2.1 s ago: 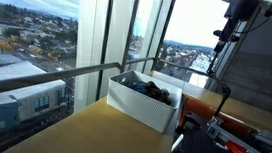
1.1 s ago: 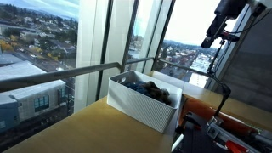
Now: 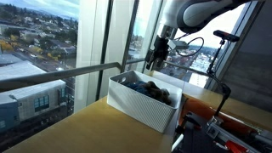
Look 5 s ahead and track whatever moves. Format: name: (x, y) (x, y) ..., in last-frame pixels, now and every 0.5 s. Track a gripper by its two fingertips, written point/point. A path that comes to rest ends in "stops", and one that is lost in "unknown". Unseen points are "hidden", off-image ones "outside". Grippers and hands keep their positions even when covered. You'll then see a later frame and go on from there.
brown plush toy: (157, 93) (157, 93) (157, 94) (156, 90) (154, 76) (152, 54) (147, 77) (136, 111) (117, 140) (108, 150) (108, 149)
dark blue garment: (139, 90) (139, 90) (139, 90) (140, 90) (141, 85) (141, 75) (132, 87) (128, 105) (129, 116) stops
light grey knit cloth: hidden hidden hidden hidden hidden (122, 70) hidden hidden (116, 114) (115, 115) (114, 116)
gripper: (158, 67)/(148, 69) (153, 84)/(143, 88) (149, 92)/(141, 95) (146, 91)/(143, 92) (151, 72)/(148, 72) (146, 47)/(143, 47) (133, 58)/(130, 58) (122, 103)/(117, 106) (112, 131)/(104, 137) (131, 87)/(115, 90) (153, 72)/(141, 73)

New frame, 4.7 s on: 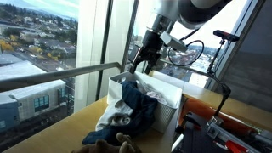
dark blue garment: (129, 114) (129, 114) (129, 114) (130, 114) (130, 114) (130, 109) (126, 96) (118, 76) hidden hidden (16, 130)
light grey knit cloth: (114, 116) (114, 116) (114, 116) (114, 116) (114, 116) (113, 115) (106, 120) (88, 136) hidden hidden hidden
pale pink garment: (156, 98) (156, 98) (156, 98) (157, 100) (157, 96) (156, 81) (158, 56) (166, 32) hidden hidden (165, 36)
magenta garment: hidden hidden hidden hidden hidden (141, 78) (139, 54) (138, 34) hidden hidden (107, 44)
purple checkered garment: hidden hidden hidden hidden hidden hidden (146, 84) (142, 73) hidden hidden (71, 97)
grey drawstring garment: (144, 88) (144, 88) (144, 90) hidden hidden (140, 72) (129, 47) (104, 30) hidden hidden hidden
gripper: (146, 74)/(132, 74) (152, 78)/(141, 79) (148, 95)/(138, 98) (149, 100)/(141, 102) (149, 97)/(146, 98) (148, 71)/(145, 71) (144, 40)/(142, 38) outside outside outside outside

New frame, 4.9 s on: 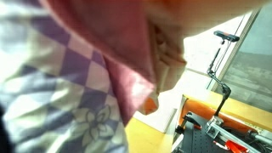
dark blue garment: (2, 138) (55, 108) (77, 111) (69, 126) (53, 141) stops
pale pink garment: (183, 30) (115, 54) (125, 92) (128, 121) (129, 139) stops
magenta garment: (115, 47) (85, 37) (96, 76) (93, 113) (84, 142) stops
purple checkered garment: (60, 89) (103, 117) (78, 136) (55, 139) (51, 134) stops
grey drawstring garment: hidden (64, 36) (92, 58) (94, 91) (90, 122) stops
gripper: outside (105, 6)/(98, 3) (121, 53)/(116, 53) (123, 70)/(111, 73) (130, 66)/(111, 70) (127, 103)/(109, 118) (130, 97)/(115, 107) (152, 76)/(142, 81) (166, 89)/(157, 95) (168, 107)/(159, 113) (164, 107)/(159, 109)

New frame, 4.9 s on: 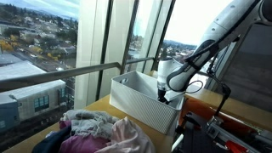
light grey sock: hidden (147, 91) (139, 86) (127, 111) (110, 142) (110, 142) (110, 142) (111, 139) (111, 136) (124, 107) (137, 78)
gripper: (165, 108)/(159, 112) (153, 97)/(152, 97) (138, 82)/(137, 83) (128, 116)/(127, 118) (127, 92)/(120, 101) (131, 73)/(119, 80) (128, 103)/(115, 119) (124, 138)/outside (127, 128)/(119, 139) (135, 103)/(135, 103) (141, 74)/(140, 74)

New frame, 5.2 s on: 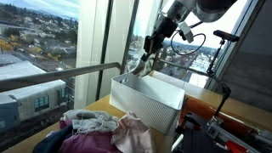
pale pink garment: (133, 135) (133, 135) (133, 135) (133, 135) (133, 135) (133, 135) (133, 135) (134, 136) (136, 130) (138, 107) (139, 66)
light grey sock: (142, 67) (152, 60) (156, 74) hidden hidden hidden hidden hidden hidden hidden hidden
gripper: (143, 60)/(143, 60) (156, 54)/(155, 54) (159, 72)/(159, 72) (158, 67)/(153, 67) (144, 65)/(133, 68) (129, 96)/(115, 113) (133, 115)/(124, 133) (140, 122)/(135, 139) (138, 122)/(136, 127) (138, 81)/(137, 82) (146, 32)/(145, 31)

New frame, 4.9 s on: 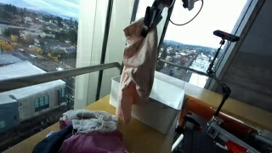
pale pink garment: (138, 68) (149, 57) (152, 69) (149, 87) (147, 96) (147, 96) hidden hidden hidden hidden hidden
gripper: (144, 36)/(144, 36) (157, 26)/(156, 25) (156, 48)/(155, 48) (157, 64)/(155, 64) (152, 57)/(146, 58) (146, 80)/(141, 93) (142, 117)/(139, 143) (132, 148)/outside (106, 145)/outside outside outside

